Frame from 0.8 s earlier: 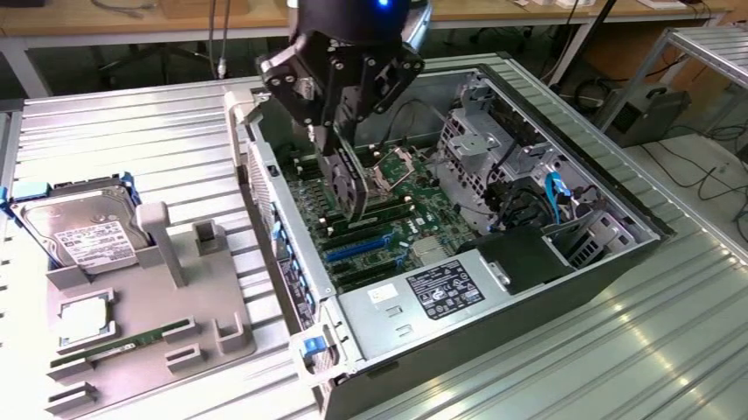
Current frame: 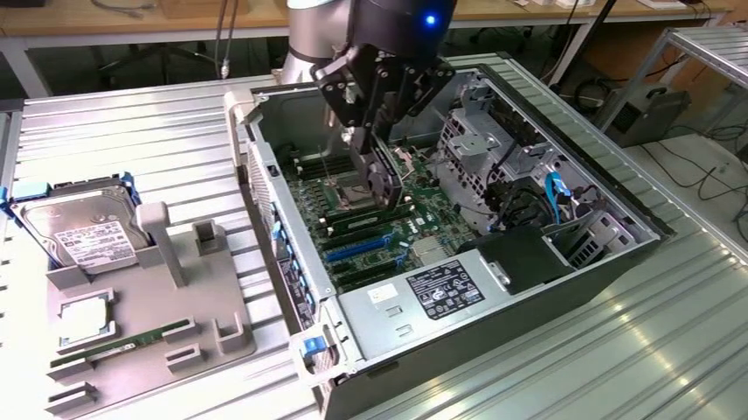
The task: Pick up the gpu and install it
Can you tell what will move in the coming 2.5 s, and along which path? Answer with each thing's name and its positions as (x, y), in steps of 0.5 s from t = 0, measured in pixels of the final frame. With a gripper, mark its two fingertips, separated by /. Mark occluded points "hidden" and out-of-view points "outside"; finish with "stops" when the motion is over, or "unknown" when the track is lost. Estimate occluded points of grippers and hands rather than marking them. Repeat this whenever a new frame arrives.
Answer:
graphics card: (368, 147) (386, 145) (396, 144) stops
gripper: (360, 152)/(376, 148) (379, 150)/(395, 147) (390, 149)/(407, 146) stops

